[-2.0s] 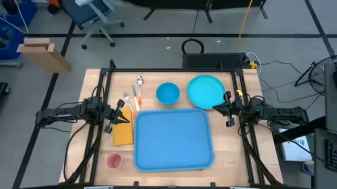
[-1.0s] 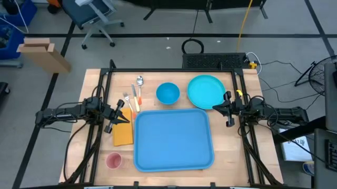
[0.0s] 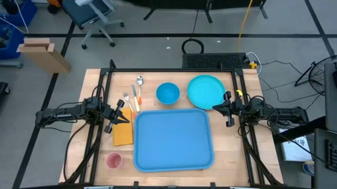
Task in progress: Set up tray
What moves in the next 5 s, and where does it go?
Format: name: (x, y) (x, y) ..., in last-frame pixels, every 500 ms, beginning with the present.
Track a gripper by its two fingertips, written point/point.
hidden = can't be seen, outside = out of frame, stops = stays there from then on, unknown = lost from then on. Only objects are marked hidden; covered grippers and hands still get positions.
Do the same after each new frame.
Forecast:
robot's right gripper: (211, 109)/(211, 109) (211, 109)/(211, 109) (211, 109)/(211, 109) (211, 109)/(211, 109) (213, 107)/(213, 107) (218, 86)/(221, 83) (218, 84)/(225, 81) (221, 83)/(228, 80) (219, 86)/(226, 83) (217, 86)/(222, 84) (220, 87)/(224, 86)

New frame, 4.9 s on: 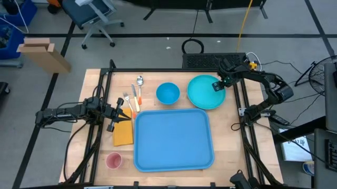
teal plate: (206, 92) (206, 92) (206, 88) (206, 86) (203, 97) (194, 121) (189, 130) (185, 138) stops
robot's right gripper: (220, 87)/(224, 85) (221, 86)/(221, 86) (222, 80)/(222, 80) (223, 78)/(223, 78) (217, 84)/(217, 84) (204, 102)/(204, 102) (194, 116)/(194, 116) (189, 119)/(189, 119) (189, 119)/(190, 117) (188, 117)/(189, 113) (194, 115)/(194, 115)

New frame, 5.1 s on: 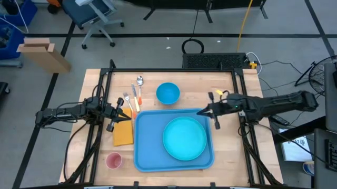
robot's left gripper: (131, 119)/(131, 120) (131, 119)/(131, 120) (131, 118)/(131, 119) (131, 118)/(131, 118) (133, 110)/(133, 111) (142, 101)/(142, 102) (165, 102)/(165, 104) (169, 98)/(166, 108) (167, 98)/(164, 107) (166, 97)/(165, 102) (166, 99)/(166, 99)
robot's right gripper: (197, 114)/(197, 113) (204, 115)/(204, 115) stops

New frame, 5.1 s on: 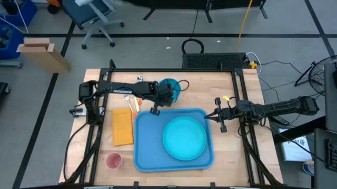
blue bowl: (168, 90) (183, 122) (185, 135) (186, 137) stops
robot's left gripper: (167, 102)/(167, 102) (177, 133)/(177, 133) (177, 143)/(177, 143) (179, 145)/(176, 147) (180, 141)/(173, 148) (154, 119)/(150, 127) (130, 98)/(132, 106) (122, 103)/(124, 111) (119, 101)/(122, 108) (119, 104)/(121, 111) (119, 106)/(121, 113)

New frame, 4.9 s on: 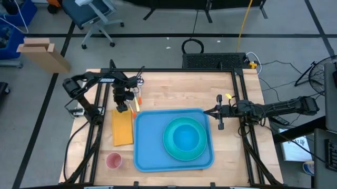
yellow napkin: (123, 127) (123, 127) (123, 124) (123, 121) stops
robot's left gripper: (119, 106)/(121, 113) (121, 106)/(122, 113) (121, 108)/(121, 108) (124, 100)/(124, 101) (119, 104)/(119, 104) (122, 96)/(123, 100) (142, 98)/(142, 105) (136, 113)/(136, 113) (129, 116)/(129, 116) (128, 126)/(128, 126) (124, 130)/(124, 130)

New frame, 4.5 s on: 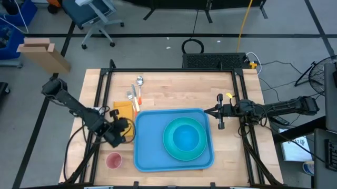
yellow napkin: (123, 119) (123, 119) (123, 119) (123, 119) (123, 119) (123, 119) (123, 119) (122, 118) (120, 114) (125, 106) (135, 96)
robot's left gripper: (128, 126)/(128, 126) (124, 130)/(124, 130) (120, 131)/(120, 131) (117, 132)/(117, 134) (116, 129)/(116, 139) (118, 130)/(117, 139) (121, 129)/(121, 136) (121, 134)/(121, 135) (118, 125)/(118, 125) (113, 96)/(113, 97) (128, 87)/(128, 87)

